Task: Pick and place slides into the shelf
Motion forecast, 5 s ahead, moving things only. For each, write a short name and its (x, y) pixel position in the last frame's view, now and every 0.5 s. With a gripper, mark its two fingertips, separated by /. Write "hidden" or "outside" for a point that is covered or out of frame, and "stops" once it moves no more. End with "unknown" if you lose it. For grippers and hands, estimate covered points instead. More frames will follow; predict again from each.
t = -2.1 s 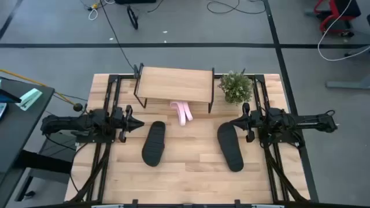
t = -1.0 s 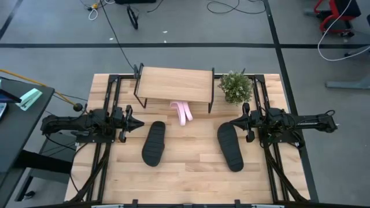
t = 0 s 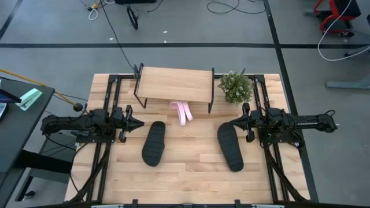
robot's right gripper: (229, 123)/(229, 122) (229, 123)/(229, 122) (229, 123)/(229, 122) (229, 123)/(229, 122) (229, 123)/(229, 122) (229, 123)/(229, 122) (229, 123)/(229, 122) (229, 123)/(229, 122) (231, 120)/(231, 120) (233, 119)/(232, 118) (217, 127)/(216, 124)

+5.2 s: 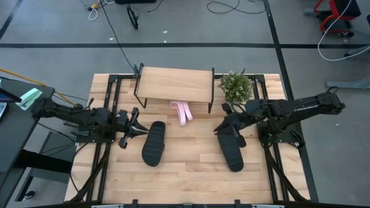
robot's left gripper: (149, 131)/(149, 133) (158, 146)/(158, 148) (160, 147)/(159, 149) (160, 146)/(159, 147) (163, 137)/(162, 140) stops
robot's right gripper: (215, 136)/(213, 133) (229, 144)/(228, 142) (232, 139)/(231, 137) (231, 118)/(232, 116) (231, 119)/(234, 112) (235, 126)/(240, 120) (229, 125)/(235, 118) (227, 125)/(232, 118) (226, 127)/(231, 120) (226, 129)/(231, 123) (224, 127)/(226, 123)

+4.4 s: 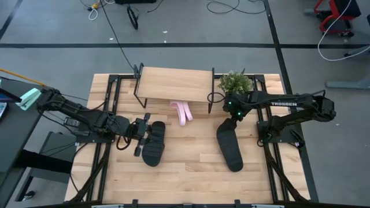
black slide sandal: (230, 147) (230, 149) (230, 150) (230, 150) (231, 150) (230, 150) (228, 150) (223, 146) (202, 122) (182, 95) (165, 85)
robot's left gripper: (163, 137)/(162, 141) (163, 137)/(162, 141) (163, 137)/(162, 141) (163, 137)/(162, 141) (163, 137)/(162, 141) (162, 137)/(162, 141) (162, 137)/(162, 141) (162, 137)/(162, 141) (162, 138)/(162, 141) (161, 138)/(160, 141) (152, 148)/(151, 150)
robot's right gripper: (225, 128)/(231, 122) (224, 127)/(227, 123) (225, 125)/(225, 125) (225, 124)/(227, 123) (227, 128)/(232, 123) (225, 131)/(229, 126) (223, 134)/(224, 132) (219, 134)/(219, 133) (206, 119)/(206, 116) (188, 101)/(188, 99) (171, 96)/(171, 94)

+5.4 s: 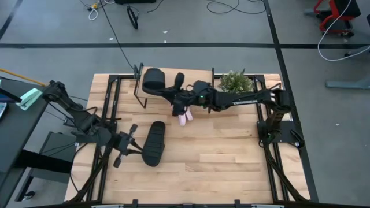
black slide sandal: (154, 81) (150, 84) (148, 85) (147, 86) (148, 84) (147, 86) (146, 87) stops
robot's left gripper: (146, 152)/(145, 154) (141, 148)/(141, 149) stops
robot's right gripper: (158, 93)/(158, 91) (153, 98)/(153, 96) (152, 100)/(152, 99) (150, 100)/(150, 99) (151, 98)/(150, 97) (150, 100)/(150, 98) (150, 100)/(150, 99) (150, 101)/(150, 99) (152, 107)/(151, 103) (151, 110)/(149, 102) (151, 110)/(149, 102)

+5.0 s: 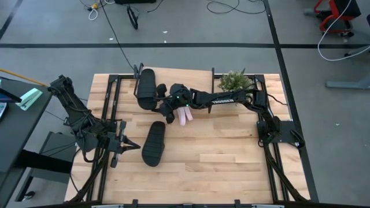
robot's right gripper: (151, 110)/(149, 102) (151, 112)/(149, 105) (158, 134)/(154, 127) (164, 157)/(160, 151) (160, 166)/(156, 159) (150, 169)/(146, 162) (153, 167)/(149, 160) (157, 168)/(152, 161) (158, 168)/(153, 161) (165, 162)/(159, 156) (163, 160)/(156, 157)

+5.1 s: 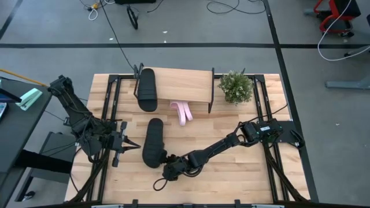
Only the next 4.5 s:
black slide sandal: (153, 143) (153, 143) (152, 144) (152, 143) (156, 139) (173, 127) (181, 120) (174, 133) (167, 142) (164, 142)
robot's right gripper: (163, 160)/(156, 156) (159, 161)/(152, 157) (157, 160)/(152, 156) (153, 158)/(151, 155) (154, 153)/(152, 152) (164, 139)/(164, 137) (182, 124)/(184, 121) (174, 141)/(175, 137) (177, 149)/(177, 144) (173, 143)/(173, 138)

